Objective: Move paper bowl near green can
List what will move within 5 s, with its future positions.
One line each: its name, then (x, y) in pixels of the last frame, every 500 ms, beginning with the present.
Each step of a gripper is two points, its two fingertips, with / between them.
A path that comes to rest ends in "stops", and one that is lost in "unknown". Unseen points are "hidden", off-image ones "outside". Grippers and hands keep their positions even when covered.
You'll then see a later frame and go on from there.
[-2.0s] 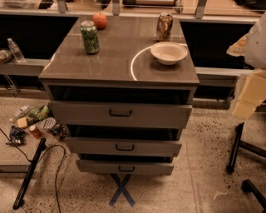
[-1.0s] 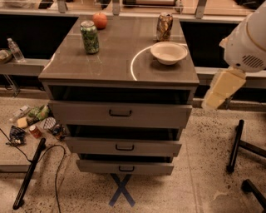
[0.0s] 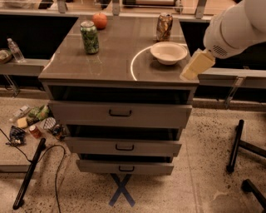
white paper bowl: (169, 53) (169, 53) (169, 53) (169, 53) (169, 53) (169, 53) (169, 53) (169, 50) (168, 47) (156, 46) (145, 45)
robot gripper: (209, 21)/(182, 78) (208, 19)/(179, 76) (201, 17)/(174, 73) (191, 15)/(167, 70) (180, 12)/(160, 66) (176, 17)/(158, 65) (170, 24)/(156, 65) (162, 36)/(156, 56) (157, 40)/(155, 47) (147, 40)/(145, 47) (137, 40)/(135, 47)

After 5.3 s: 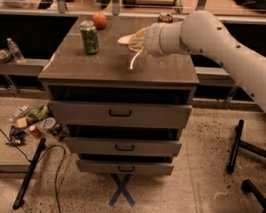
white paper bowl: (137, 44) (122, 44) (108, 45) (98, 54) (94, 61) (96, 64) (96, 64) (96, 65) (96, 64) (93, 61) (91, 58)
robot gripper: (130, 40)/(128, 47) (116, 41)/(115, 48) (102, 42)/(101, 49) (95, 44)/(94, 52) (88, 32)/(92, 66) (99, 17)/(101, 71) (103, 12)/(104, 73) (103, 17)/(105, 77) (100, 14)/(103, 75) (96, 11)/(97, 70) (91, 7)/(91, 65)

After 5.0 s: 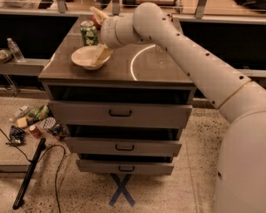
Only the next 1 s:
robot gripper: (91, 7)/(91, 65) (108, 8)/(103, 63) (140, 2)/(125, 57)

